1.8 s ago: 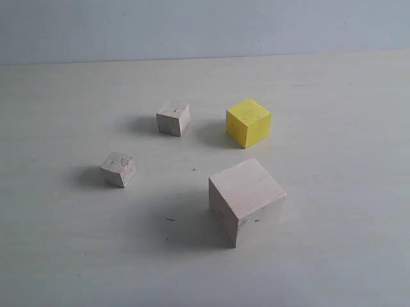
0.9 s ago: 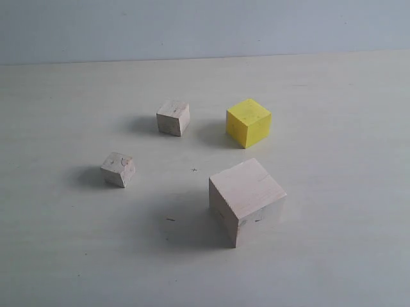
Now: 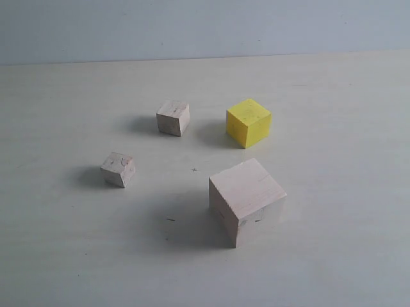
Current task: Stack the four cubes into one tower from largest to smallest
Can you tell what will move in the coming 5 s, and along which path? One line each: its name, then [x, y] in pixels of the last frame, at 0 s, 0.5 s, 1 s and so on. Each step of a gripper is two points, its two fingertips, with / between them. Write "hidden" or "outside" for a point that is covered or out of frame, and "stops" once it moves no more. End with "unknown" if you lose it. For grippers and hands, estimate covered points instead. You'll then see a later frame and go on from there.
large wooden cube: [247, 201] [247, 201] [247, 201] [247, 201] [247, 201] [247, 201] [247, 201] [247, 201] [238, 201] [214, 182] [201, 173]
robot's right gripper: outside outside [319, 77]/[320, 77] [310, 78]/[310, 78] [289, 170]/[289, 170] [298, 195]/[310, 185] [286, 214]/[313, 193] [272, 222]/[294, 199] [250, 220]/[272, 197] [221, 182]/[245, 166] [205, 176]/[229, 161]

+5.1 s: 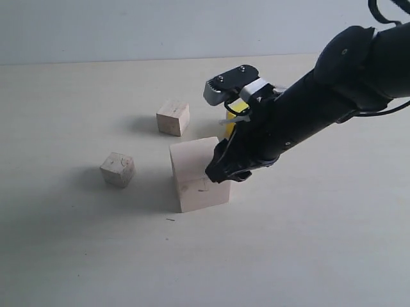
large wooden cube: [200, 174] [200, 174] [200, 174] [196, 168] [193, 163] [189, 158] [187, 157] stops
robot's right gripper: [209, 177]/[232, 160] [230, 184]/[251, 163] [222, 200]/[243, 182] [203, 190]/[227, 178] [194, 173]/[220, 166] [190, 167]/[217, 165] [185, 168]/[213, 165] [185, 168]/[213, 165] [220, 114]/[251, 107] [254, 48]/[290, 28] [241, 101]/[275, 80]

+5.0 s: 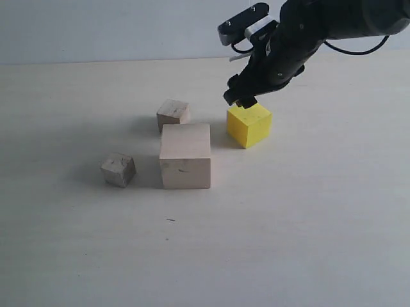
yellow cube: [249, 123] [249, 123] [256, 116] [232, 104] [204, 94] [181, 90] [181, 89] [185, 94] [187, 107] [187, 113] [188, 118]
robot's right gripper: [241, 101]/[275, 80] [236, 121]/[270, 103] [243, 114]/[272, 99] [212, 91]/[239, 73] [194, 120]/[210, 90] [175, 92]/[181, 55] [177, 92]/[185, 62] [189, 112]/[194, 81] [184, 116]/[189, 85] [187, 122]/[191, 91] [186, 125]/[190, 94]

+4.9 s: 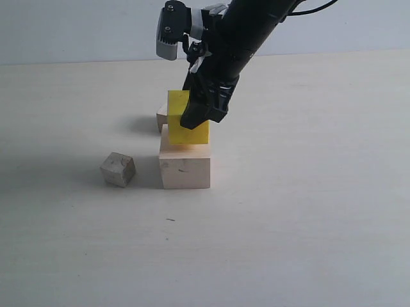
yellow cube: [188, 118] [188, 119] [187, 121] [186, 122] [186, 122] [186, 122] [186, 122] [186, 123] stops
robot's right gripper: [186, 125]/[190, 94] [186, 125]/[190, 94] [186, 129]/[190, 98] [185, 129]/[189, 98] [185, 129]/[189, 98] [184, 129]/[189, 99] [184, 129]/[189, 100] [184, 129]/[189, 100] [184, 130]/[190, 100] [183, 132]/[189, 102] [183, 133]/[188, 103]

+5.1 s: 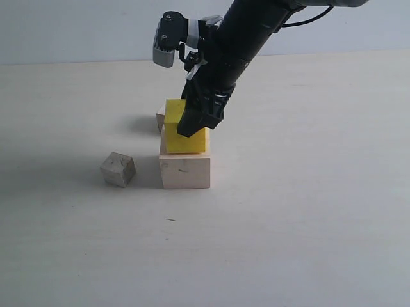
robot's left gripper: outside outside outside outside outside outside [29, 40]/[36, 41] [80, 20]/[114, 18] [102, 49]/[136, 43] [136, 69]/[171, 60] [155, 89]/[189, 90]
robot's right gripper: [183, 133]/[188, 103] [183, 134]/[189, 101] [183, 134]/[188, 101] [182, 127]/[188, 93] [176, 91]/[186, 60] [204, 17]/[204, 17] [283, 33]/[283, 33] [333, 103]/[333, 103] [346, 92]/[347, 92] stops

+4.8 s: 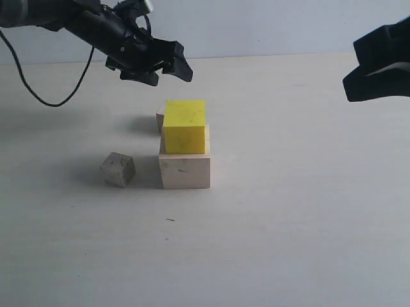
medium wooden cube: [173, 118] [173, 118] [169, 118] [161, 117] [147, 104] [129, 65] [137, 37] [159, 47] [160, 66] [176, 65] [177, 73]
robot's left gripper: [153, 80]/[187, 76] [155, 101]/[188, 102] [150, 103]/[183, 107] [140, 103]/[173, 109] [143, 102]/[167, 106] [105, 51]/[127, 58] [148, 20]/[163, 37] [150, 29]/[177, 32] [144, 53]/[178, 50] [168, 50]/[204, 43] [160, 52]/[200, 44]

